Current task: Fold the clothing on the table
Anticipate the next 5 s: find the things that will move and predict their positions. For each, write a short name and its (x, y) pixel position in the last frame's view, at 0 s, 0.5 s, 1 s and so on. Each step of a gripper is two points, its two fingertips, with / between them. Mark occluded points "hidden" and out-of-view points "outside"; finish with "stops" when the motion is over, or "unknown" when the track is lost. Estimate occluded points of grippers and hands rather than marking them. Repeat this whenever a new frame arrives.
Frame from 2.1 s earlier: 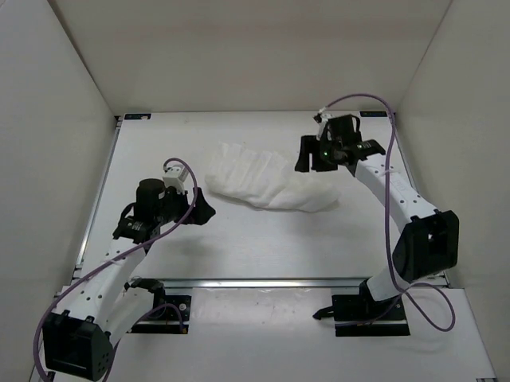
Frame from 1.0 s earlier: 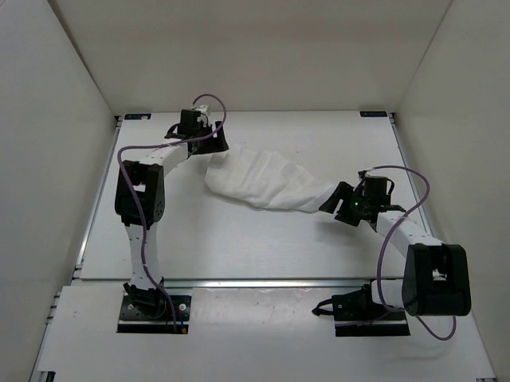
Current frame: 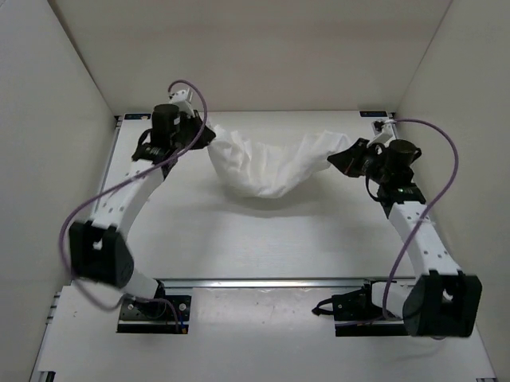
white pleated skirt: (271, 163) (257, 178) (267, 172) (269, 168) (269, 168) (267, 165) (263, 161) (252, 150) (260, 146) (263, 168) (266, 190)
robot's left gripper: (214, 134)/(214, 134) (191, 117)/(191, 117) (197, 169)/(210, 165) (210, 207)/(225, 203) (224, 202)/(228, 201) (225, 202)/(225, 202) (212, 146)/(212, 146) (208, 84)/(208, 84) (216, 170)/(216, 170) (218, 227)/(218, 227) (212, 230)/(212, 230)
robot's right gripper: (329, 158)/(329, 158) (336, 140)/(336, 140) (317, 158)/(326, 162) (313, 207)/(323, 211) (309, 212)/(316, 215) (311, 210)/(312, 211) (325, 150)/(326, 150) (308, 89)/(309, 89) (307, 168)/(308, 169) (314, 228)/(315, 228) (322, 238)/(323, 239)

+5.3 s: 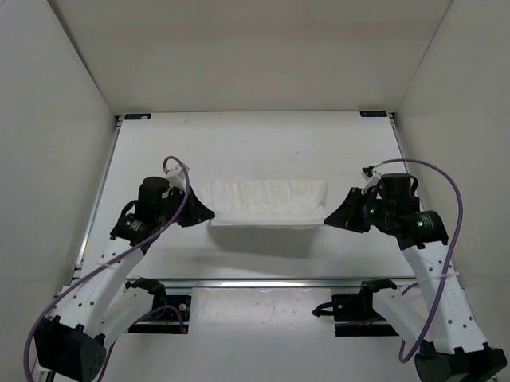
white pleated skirt: (268, 204) (266, 193) (264, 183) (264, 181) (264, 181) (267, 178) (274, 168) (269, 164) (261, 166) (256, 167) (252, 167)
robot's left gripper: (213, 214)/(213, 214) (219, 189)/(219, 189) (211, 173)/(218, 170) (200, 192)/(212, 186) (200, 209)/(212, 202) (213, 202)/(217, 200) (236, 179)/(236, 179) (243, 180)/(243, 180) (243, 180)/(243, 180) (232, 185)/(240, 180) (213, 200)/(228, 188)
robot's right gripper: (327, 222)/(328, 222) (319, 194)/(320, 194) (314, 165)/(319, 167) (323, 179)/(332, 185) (308, 183)/(315, 191) (311, 187)/(312, 187) (324, 163)/(325, 163) (265, 142)/(265, 142) (243, 170)/(244, 170) (226, 163)/(232, 162) (234, 145)/(239, 144)

